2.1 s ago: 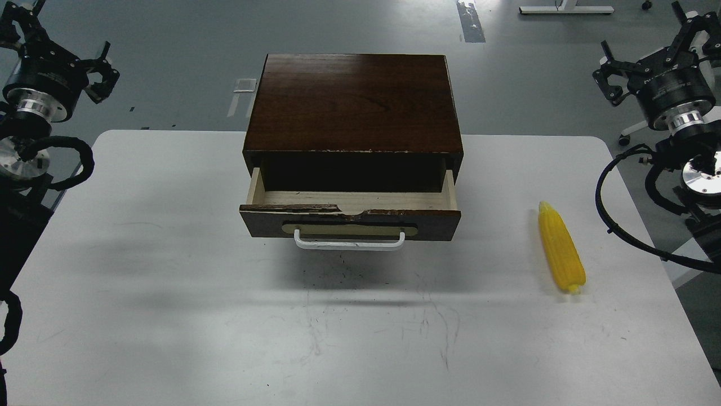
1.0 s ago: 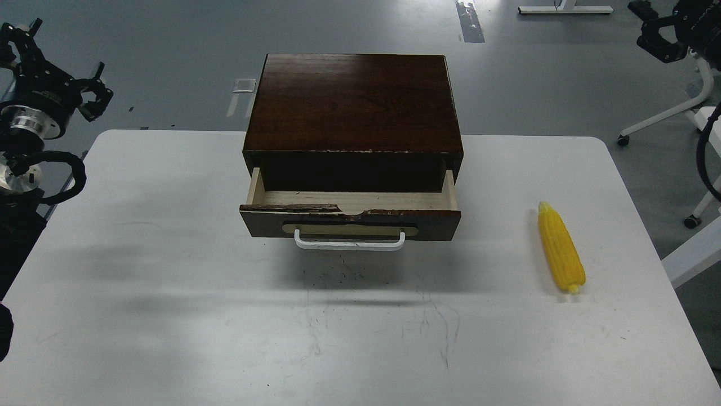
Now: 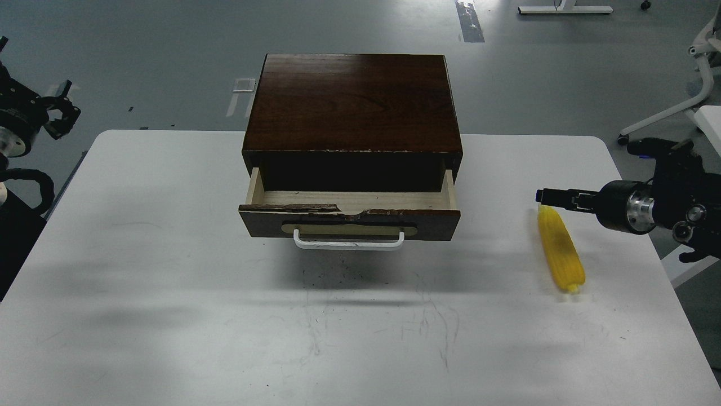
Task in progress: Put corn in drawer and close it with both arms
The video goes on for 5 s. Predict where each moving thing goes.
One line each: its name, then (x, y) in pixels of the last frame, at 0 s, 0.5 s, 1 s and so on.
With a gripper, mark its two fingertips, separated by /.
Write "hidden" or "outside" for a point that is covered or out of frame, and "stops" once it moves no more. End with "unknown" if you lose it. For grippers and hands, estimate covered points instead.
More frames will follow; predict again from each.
yellow corn cob: (562, 248) (562, 248) (558, 227) (532, 93) (391, 75) (347, 146) (351, 173) (346, 192) stops
robot's left gripper: outside/(59, 77) outside/(58, 84) outside/(51, 84) (3, 20)/(58, 65) outside/(52, 64) outside/(50, 75) outside/(45, 84) outside/(48, 85) outside/(39, 85) (92, 28)/(132, 79) (198, 50)/(203, 89)
robot's right gripper: (542, 195)/(580, 201) (540, 230)/(572, 233) (548, 226)/(558, 227) (529, 83)/(536, 84) (374, 46)/(381, 41) (330, 156)/(333, 145) (342, 193)/(347, 158) (325, 173)/(341, 126) (346, 6)/outside outside outside/(627, 28)

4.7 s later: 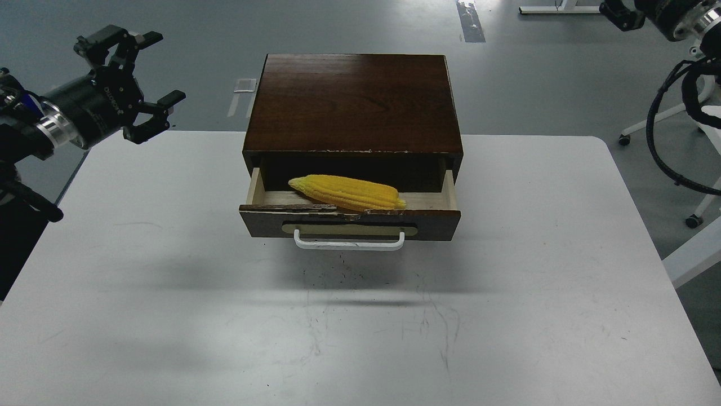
yellow corn cob: (347, 193) (347, 193) (347, 193) (347, 193) (347, 193) (346, 190) (348, 184) (347, 175) hidden hidden hidden
wooden drawer with white handle: (350, 208) (350, 208) (350, 208) (350, 208) (350, 208) (350, 205) (350, 199) (350, 191) (351, 182) (351, 177) (351, 173)
robot's left gripper: (156, 35)/(179, 87) (279, 103)/(271, 130) (343, 212)/(343, 211) (346, 253)/(346, 253) (329, 269)/(329, 269) (324, 261)/(324, 261) (315, 243)/(315, 243) (313, 230)/(313, 230) (312, 216)/(312, 216) (312, 207)/(312, 207) (308, 199)/(308, 199)
robot's right gripper: outside (687, 14)/(634, 62) (696, 14)/(640, 61) (694, 8)/(636, 54) (704, 17)/(647, 61) (706, 21)/(649, 66) (704, 24)/(647, 69) (703, 24)/(647, 69) (704, 23)/(648, 68) (704, 25)/(648, 70) (703, 30)/(647, 73)

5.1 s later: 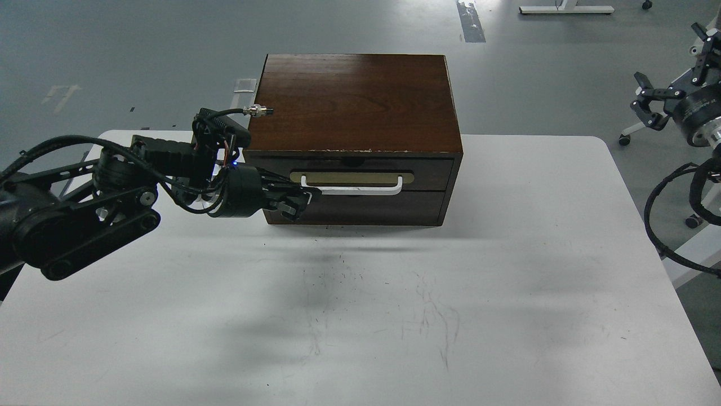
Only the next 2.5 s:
robot's left gripper: (309, 199)/(309, 199) (320, 192)/(320, 192) (323, 119)/(317, 121) outside/(173, 8) outside/(149, 39) (82, 58)/(137, 89)
robot's right gripper: (703, 30)/(647, 74) (702, 32)/(647, 76) (708, 33)/(652, 77) (713, 25)/(655, 68) (690, 30)/(628, 65) (667, 59)/(607, 85)

